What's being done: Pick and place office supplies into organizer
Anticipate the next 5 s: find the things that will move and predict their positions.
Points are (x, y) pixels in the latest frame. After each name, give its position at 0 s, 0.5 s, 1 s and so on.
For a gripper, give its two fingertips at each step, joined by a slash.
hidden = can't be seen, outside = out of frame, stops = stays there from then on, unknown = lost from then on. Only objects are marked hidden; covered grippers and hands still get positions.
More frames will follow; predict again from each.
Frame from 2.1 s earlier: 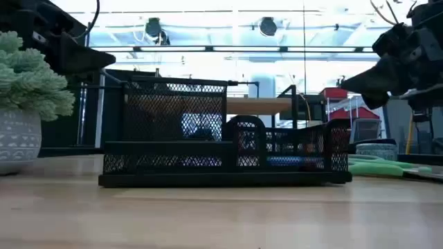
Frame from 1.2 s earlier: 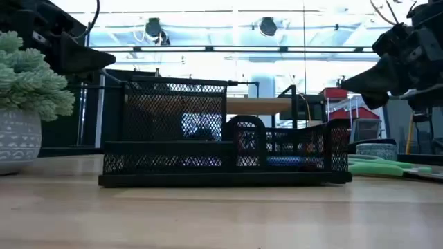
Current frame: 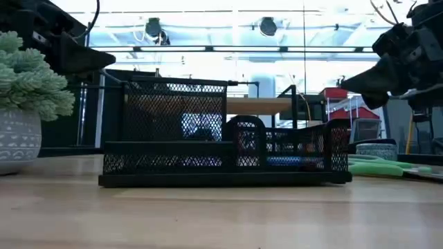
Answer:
right gripper: (341, 84)/(343, 86) (341, 84)/(343, 86) (341, 84)/(343, 86) (341, 84)/(343, 86) (341, 84)/(343, 86) (340, 84)/(343, 86) (340, 83)/(343, 85) (339, 77)/(342, 79) (345, 38)/(348, 41) (365, 48)/(365, 50) (411, 88)/(384, 79)

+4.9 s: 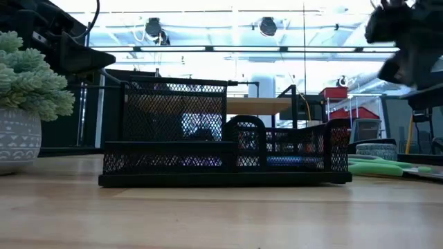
black calculator: hidden hidden hidden hidden hidden hidden hidden hidden hidden (406, 88) (343, 81)
right gripper: (410, 86)/(381, 76) (417, 98)/(396, 91) (424, 111)/(411, 105) (433, 127)/(422, 122) (442, 144)/(432, 138) (442, 146)/(441, 142) (442, 147)/(442, 144) (428, 125)/(425, 123) (409, 98)/(403, 97) (390, 72)/(381, 70) (332, 59)/(325, 58)

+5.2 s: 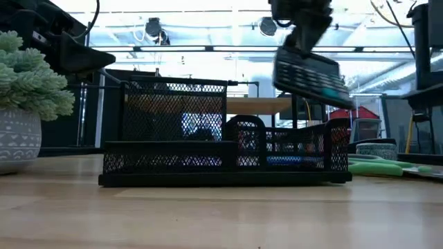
black calculator: (311, 78) (260, 74) (255, 82) (250, 89) (258, 93) (260, 94) (265, 95) stops
right gripper: (305, 55)/(299, 54) (269, 55)/(265, 54) (264, 72)/(262, 70) (255, 84)/(253, 82) (256, 91)/(254, 89) (252, 92)/(250, 90) (253, 94)/(250, 92) (252, 92)/(249, 90) (240, 79)/(239, 77) (232, 94)/(230, 92) (234, 99)/(231, 97)

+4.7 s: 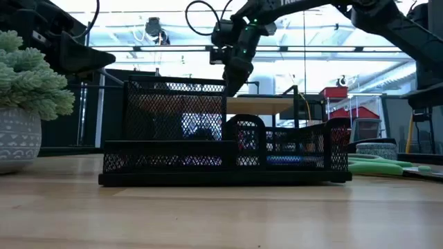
black calculator: (265, 95) (269, 95) (276, 95) (276, 95) (276, 95) (276, 95) (276, 95) (276, 95) (276, 95) hidden hidden
wooden shelf with black frame: (212, 113) (219, 113) stops
right gripper: (230, 98)/(228, 95) (236, 100)/(234, 98) (244, 100)/(242, 98) (246, 100)/(244, 98) (248, 82)/(246, 80) (263, 61)/(261, 59) (279, 40)/(275, 38) (273, 70)/(269, 68) (253, 104)/(249, 102) (249, 145)/(245, 141) (248, 150)/(244, 146)

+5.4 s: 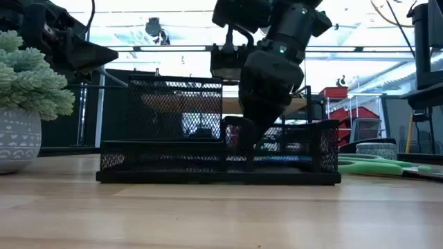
black mesh desk organizer: (218, 138) (212, 105) (212, 59) (201, 36) (198, 55) (198, 74) (198, 81) (199, 86) stops
left gripper: (118, 55)/(113, 57) (118, 55)/(113, 57) (118, 55)/(113, 57) (118, 55)/(113, 57) (118, 55)/(114, 57) (118, 55)/(114, 57) (118, 55)/(114, 57) (118, 55)/(114, 57) (119, 60)/(115, 63) (113, 76)/(109, 77) (105, 95)/(101, 93)
right gripper: (248, 154)/(244, 150) (239, 114)/(236, 111) (230, 71)/(227, 68) (218, 49)/(216, 47) (212, 63)/(210, 61) (210, 78)/(208, 76) (209, 83)/(207, 81) (208, 86)/(205, 83) (215, 64)/(213, 62) (229, 41)/(227, 39) (245, 21)/(242, 19)

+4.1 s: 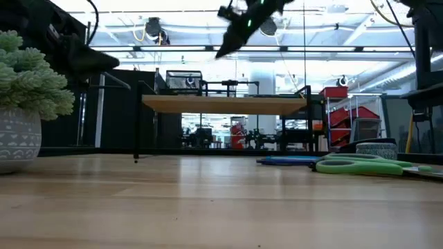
black pen: (344, 166) (344, 166) (344, 166) (344, 166) (344, 166) (344, 166) (344, 166) (344, 166) (344, 166) (344, 166) (334, 167)
left gripper: (119, 62)/(115, 64) (111, 80)/(107, 80) (103, 98)/(100, 96) (99, 109)/(102, 105) (100, 110)/(117, 103) (101, 111)/(132, 101) (101, 111)/(136, 99) (101, 111)/(138, 98) stops
right gripper: (217, 58)/(215, 56) (233, 37)/(230, 35) (248, 17)/(245, 15) (258, 7)/(254, 5) (261, 15)/(257, 12) (264, 23)/(260, 19) (281, 57)/(275, 53) (302, 98)/(294, 93) (325, 145)/(309, 140) (321, 159)/(307, 155) (320, 169)/(312, 165)

